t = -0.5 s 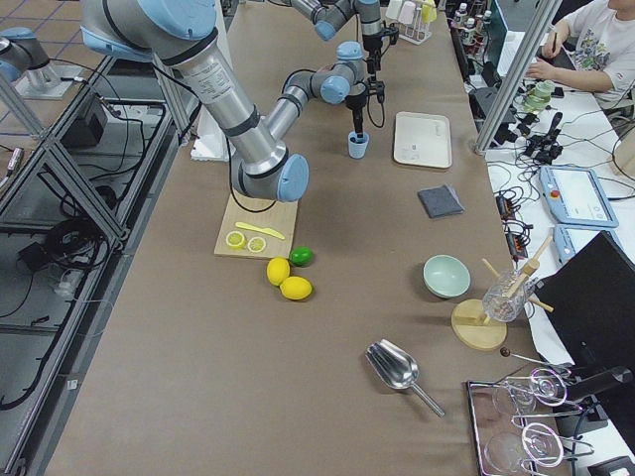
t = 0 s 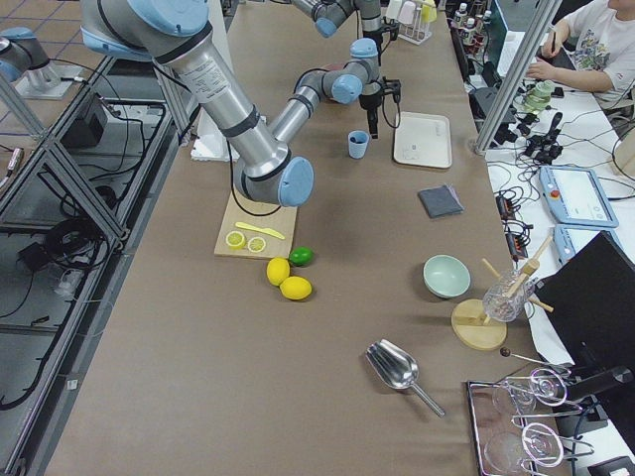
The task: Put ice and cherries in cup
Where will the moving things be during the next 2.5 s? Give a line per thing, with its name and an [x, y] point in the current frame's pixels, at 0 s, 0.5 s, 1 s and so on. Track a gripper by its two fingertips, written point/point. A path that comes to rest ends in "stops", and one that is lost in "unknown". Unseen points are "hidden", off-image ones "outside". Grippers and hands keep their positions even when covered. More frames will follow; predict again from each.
robot's left gripper: [376, 69]/[373, 79] [377, 49]/[376, 58] [379, 15]/[375, 26] outside/[371, 5] stops
robot's right gripper: [375, 124]/[376, 140] [406, 173]/[411, 193] [408, 241]/[420, 268] [401, 274]/[415, 305] [399, 289]/[416, 320] [403, 287]/[420, 319]

